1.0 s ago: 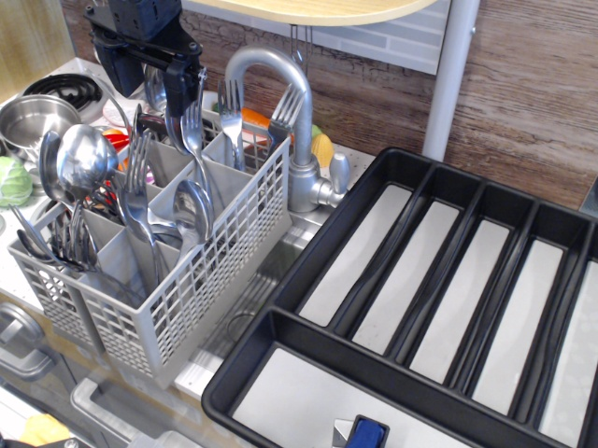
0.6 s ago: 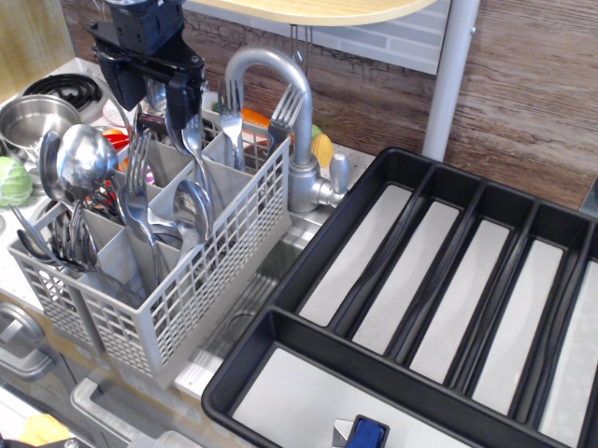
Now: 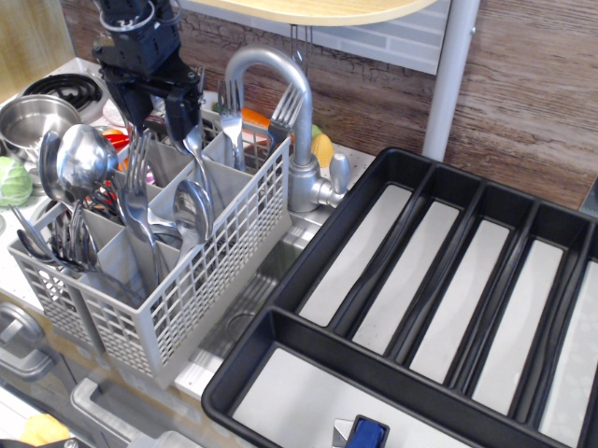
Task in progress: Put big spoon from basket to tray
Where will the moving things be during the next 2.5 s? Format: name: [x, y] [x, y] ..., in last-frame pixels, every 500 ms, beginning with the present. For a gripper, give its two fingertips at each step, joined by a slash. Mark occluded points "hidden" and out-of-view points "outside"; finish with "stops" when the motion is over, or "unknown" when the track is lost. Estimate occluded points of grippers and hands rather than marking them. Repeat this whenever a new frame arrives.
big metal spoon: [202, 172] [200, 172] [208, 147] [192, 58] [272, 75] [376, 159]
black robot gripper: [137, 125]/[180, 139] [152, 133]/[166, 137] [160, 106]/[170, 108] outside outside [335, 114]/[348, 112]

